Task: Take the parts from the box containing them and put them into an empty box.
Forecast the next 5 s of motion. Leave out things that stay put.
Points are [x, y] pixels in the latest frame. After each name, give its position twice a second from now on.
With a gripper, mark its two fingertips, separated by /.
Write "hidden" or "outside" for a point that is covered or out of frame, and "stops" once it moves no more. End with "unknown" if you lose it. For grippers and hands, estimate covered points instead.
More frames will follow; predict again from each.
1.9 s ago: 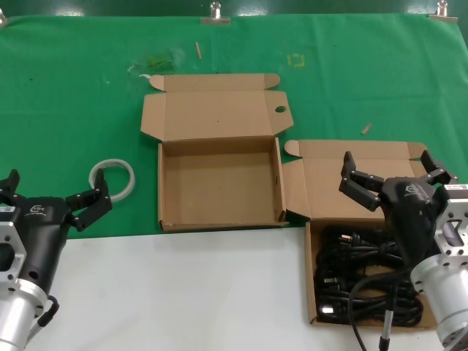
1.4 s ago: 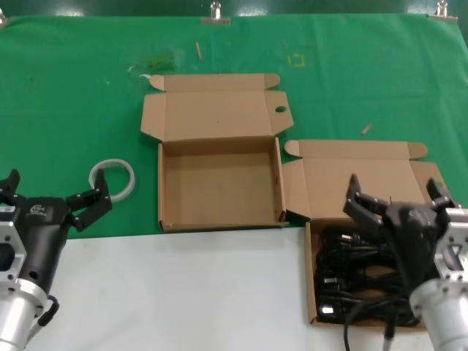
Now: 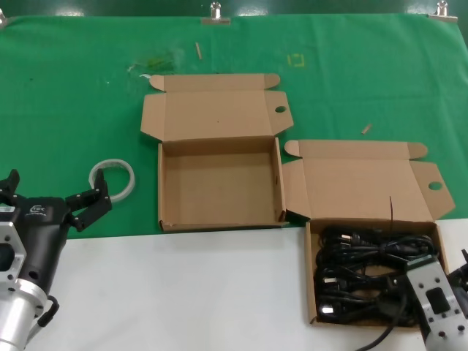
bundled black power cord: [379, 246] [379, 246] [379, 246] [379, 246] [378, 244] [383, 231] [387, 204] [349, 172] [261, 156] [236, 163] [240, 182]
robot's right gripper: [387, 279]/[460, 254] [378, 274]/[440, 236] [376, 270]/[435, 234] [382, 269]/[432, 240] [397, 260]/[423, 245] [402, 252]/[414, 245] [404, 239]/[409, 237] [365, 194]/[369, 191] [273, 184]/[276, 181] [254, 185]/[257, 181] [252, 186]/[259, 180]

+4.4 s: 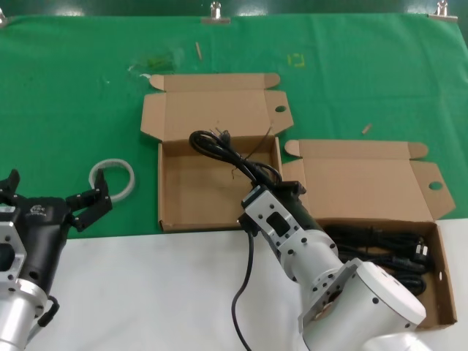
bundled black power cord: [235, 159] [241, 181] [238, 184] stops
robot's right gripper: [254, 185]/[258, 182] [252, 186]/[259, 180] [248, 190]/[266, 175] [257, 180]/[303, 153] [278, 163]/[342, 141] [302, 152]/[376, 138] [327, 149]/[403, 142] [349, 154]/[424, 153] stops

